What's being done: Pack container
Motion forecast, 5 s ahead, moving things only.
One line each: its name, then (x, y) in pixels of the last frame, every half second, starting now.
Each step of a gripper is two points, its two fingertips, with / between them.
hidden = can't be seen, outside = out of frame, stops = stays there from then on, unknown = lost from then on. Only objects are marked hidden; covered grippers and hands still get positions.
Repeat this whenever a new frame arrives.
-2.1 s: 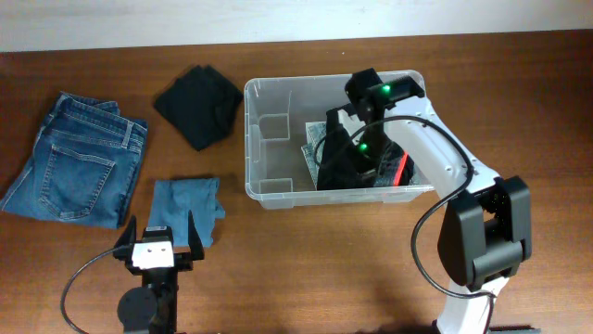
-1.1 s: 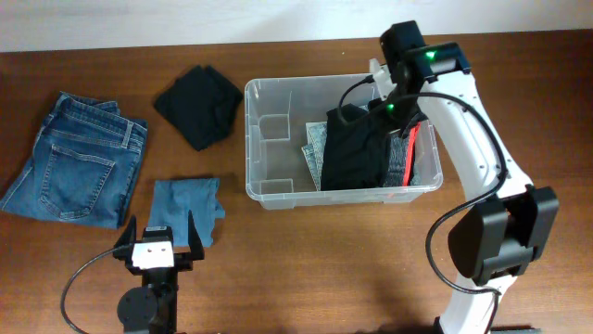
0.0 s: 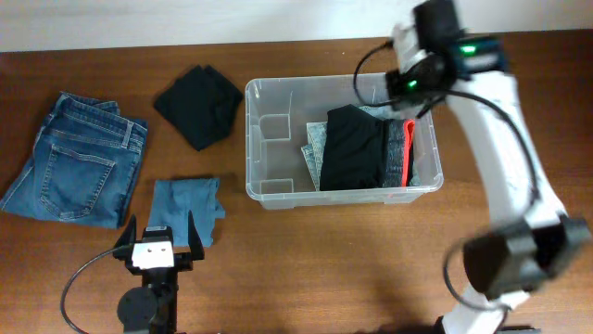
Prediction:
robot's left gripper: (136, 216)/(189, 213) (136, 216)/(189, 213) (136, 216)/(188, 213) (136, 216)/(188, 213) (136, 216)/(188, 213) (136, 216)/(188, 213) (136, 216)/(189, 213) (143, 206)/(197, 209) (128, 196)/(186, 200) (150, 206)/(199, 204) (161, 206)/(205, 198)
robot's right gripper: (402, 90)/(402, 90) (498, 119)/(498, 119) (553, 205)/(553, 205) (572, 206)/(578, 206) (556, 201)/(586, 201) (504, 207)/(587, 203) stops

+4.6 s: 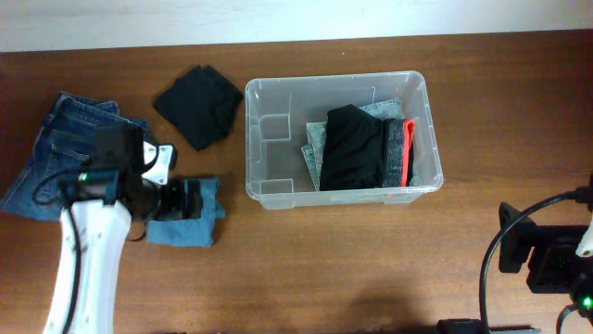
small folded blue garment: (185, 212) (185, 212) (185, 211) (183, 211) (185, 211) (179, 173) (224, 157) (281, 148) (292, 157) (290, 165) (290, 166)
robot's left gripper: (154, 207)/(201, 204) (162, 206)/(205, 197) (158, 218)/(201, 209) (161, 219)/(202, 210) (182, 214)/(184, 214) (174, 188)/(179, 186) (220, 125)/(225, 124) (278, 146)/(285, 145) (282, 158)/(288, 158) (278, 169)/(286, 168) (268, 171)/(293, 169)

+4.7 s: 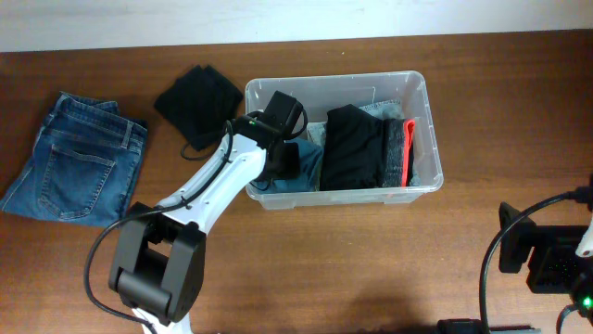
folded black garment: (199, 107) (199, 107) (199, 107) (199, 107) (199, 107) (199, 107) (199, 107) (199, 107) (199, 107) (200, 114) (201, 130)
robot's left gripper: (270, 170)/(290, 169) (269, 163)/(295, 162) (286, 150)/(286, 150) (291, 170)/(291, 170) (294, 159)/(294, 159) (244, 89)/(245, 89) (171, 58)/(196, 50) (178, 73)/(220, 62) (177, 94)/(215, 83) (179, 113)/(216, 103) (176, 135)/(215, 127)

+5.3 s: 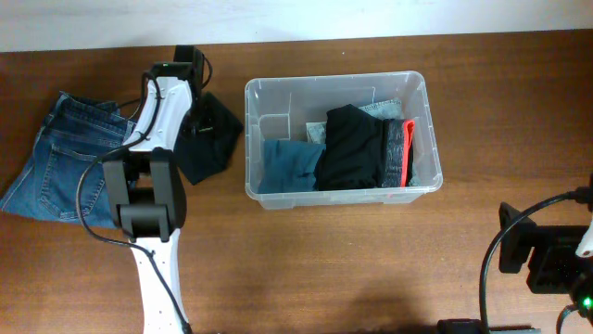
folded black garment: (202, 137) (202, 141) (205, 145) (201, 120) (211, 97) (274, 88) (299, 102) (298, 115) (296, 126) stops
robot's left gripper: (178, 140)/(217, 131) (190, 142)/(214, 136) (201, 140)/(203, 140) (195, 113)/(198, 112) (197, 81)/(202, 80) (267, 80)/(272, 80) (291, 95)/(296, 96) (293, 108)/(298, 109) (291, 121)/(296, 122) (286, 129)/(296, 131) (276, 115)/(304, 122)

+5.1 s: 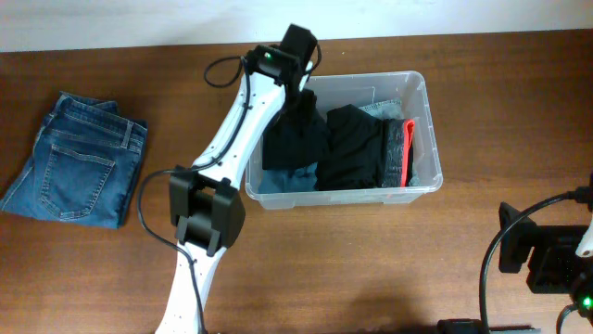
robot's left gripper: (277, 108)/(305, 115) (291, 105)/(291, 105) (291, 121)/(291, 121) (291, 110)/(291, 110) (268, 109)/(268, 109) (145, 89)/(145, 89) (87, 140)/(90, 138) (46, 191)/(50, 186) (20, 180)/(25, 175) (48, 191)/(52, 185) (81, 211)/(85, 204)

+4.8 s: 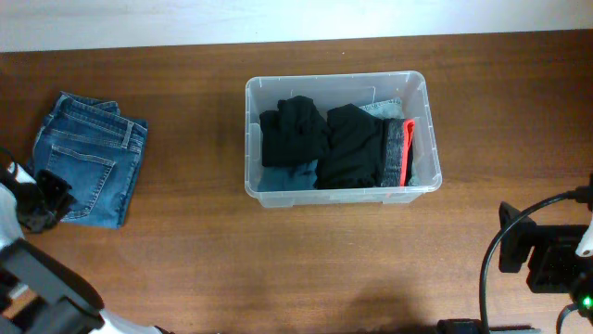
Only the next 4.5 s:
folded dark blue jeans: (81, 162) (81, 162) (81, 162) (81, 161) (81, 158) (81, 154) (87, 158) (95, 169) (95, 172) (95, 175)
robot's left gripper: (71, 206)/(75, 199) (94, 223)/(98, 216) (87, 232)/(103, 197) (94, 225)/(110, 192) (96, 221)/(107, 194) (100, 202)/(101, 198) (100, 204)/(101, 202) (106, 223)/(108, 214) (110, 243)/(116, 214) (109, 247)/(118, 212)

